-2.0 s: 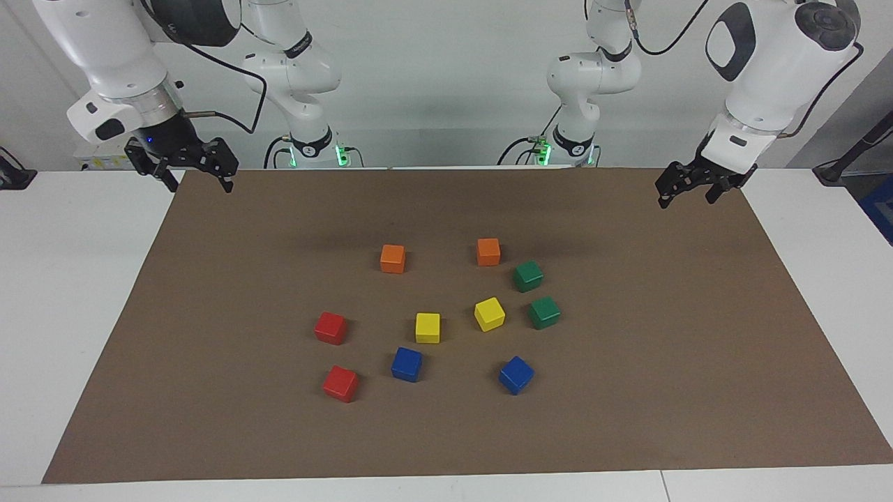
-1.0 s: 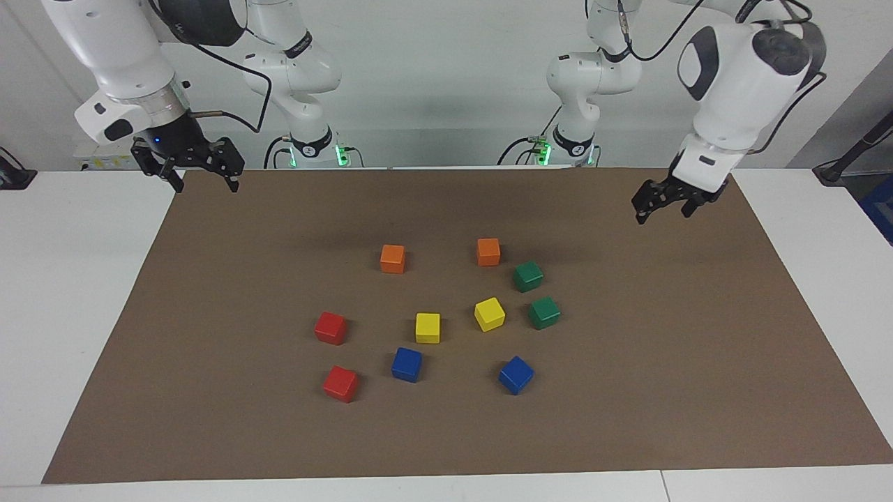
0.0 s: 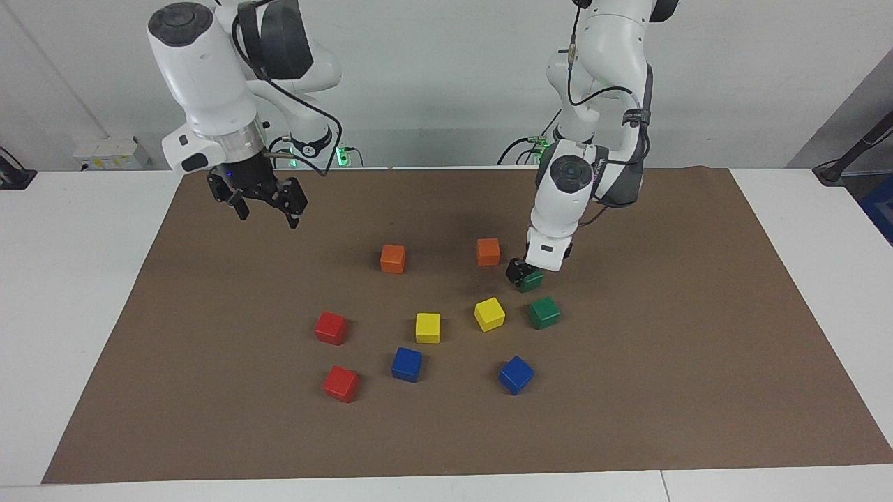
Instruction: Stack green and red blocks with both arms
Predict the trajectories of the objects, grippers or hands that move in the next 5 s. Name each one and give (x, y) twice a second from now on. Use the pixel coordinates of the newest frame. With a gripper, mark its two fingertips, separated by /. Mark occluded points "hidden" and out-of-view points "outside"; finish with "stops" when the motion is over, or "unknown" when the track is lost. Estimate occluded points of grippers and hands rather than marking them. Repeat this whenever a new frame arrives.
green block: (527, 276) (527, 276) (600, 276) (638, 287) (646, 293) stops
green block: (544, 312) (544, 312) (544, 312) (544, 312) (544, 312) (544, 312) (544, 312) (544, 312) (544, 312) (545, 312) (584, 295)
red block: (331, 328) (331, 328) (331, 328) (331, 328) (331, 328) (330, 329) (327, 328) (325, 328) (291, 319) (252, 315) (244, 317)
robot's left gripper: (520, 285)/(550, 270) (515, 289)/(543, 275) (574, 280)/(594, 275) (635, 295)/(655, 293) (642, 299)/(662, 297) (641, 302)/(662, 299) (618, 304)/(653, 293) (538, 316)/(571, 301) (533, 324)/(564, 309) (535, 323)/(557, 311) (591, 294)/(611, 286)
robot's right gripper: (243, 209)/(290, 217) (279, 282)/(319, 292) (304, 299)/(340, 312) (306, 312)/(342, 325) (306, 316)/(342, 329) (305, 320)/(341, 332) (310, 321)/(342, 331) (317, 325)/(337, 332) (280, 315)/(303, 319) (244, 314)/(268, 314) (235, 318)/(258, 317)

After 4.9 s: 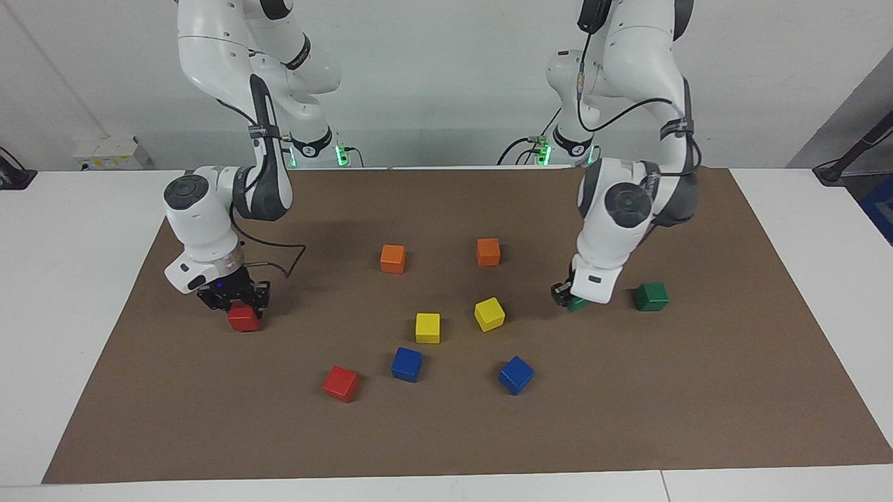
green block: (576, 297) (647, 280) (672, 283) (670, 286) stops
red block: (340, 383) (340, 383) (340, 383) (340, 383) (340, 383) (340, 383) (340, 383) (340, 383) (340, 384) (333, 380) (266, 341)
robot's left gripper: (575, 300)/(595, 290) (653, 280)/(675, 278) (658, 287)/(680, 286) (657, 290)/(678, 287) (652, 292)/(673, 289) (650, 291)/(671, 289) (651, 275)/(688, 272) (665, 227)/(706, 224) (657, 205)/(699, 202) stops
robot's right gripper: (235, 317)/(258, 316) (235, 322)/(259, 321) (219, 319)/(261, 317) (237, 311)/(282, 314) (281, 341)/(324, 352) (313, 372)/(355, 383) (314, 381)/(355, 393) (315, 383)/(355, 395) (319, 390)/(358, 401) (328, 393)/(351, 399) (255, 350)/(281, 352)

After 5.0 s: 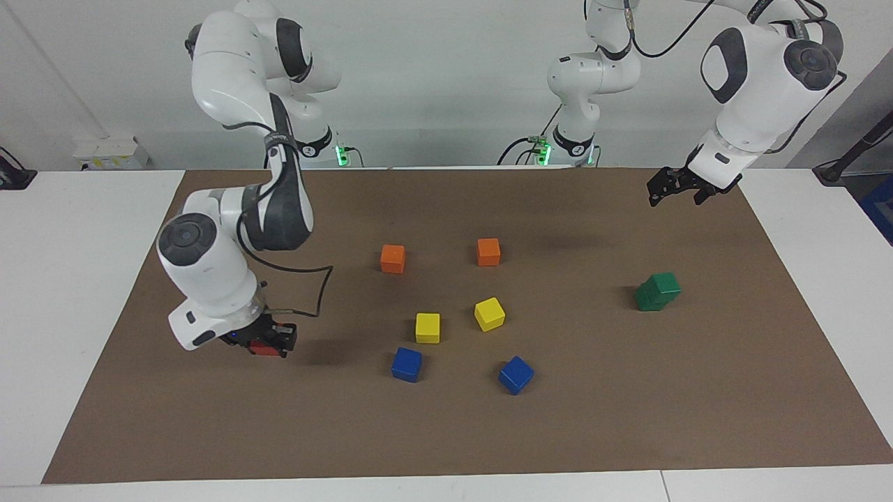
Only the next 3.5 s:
red block: (265, 340) (238, 316) stops
robot's left gripper: (656, 202)/(698, 199) (664, 210)/(706, 207) (674, 216)/(716, 211) stops
robot's right gripper: (253, 349)/(280, 351) (227, 324)/(251, 325) (224, 324)/(248, 325) (216, 323)/(252, 325) (206, 313)/(249, 315) (173, 222)/(223, 225) (173, 193)/(224, 195) (174, 190)/(224, 192)

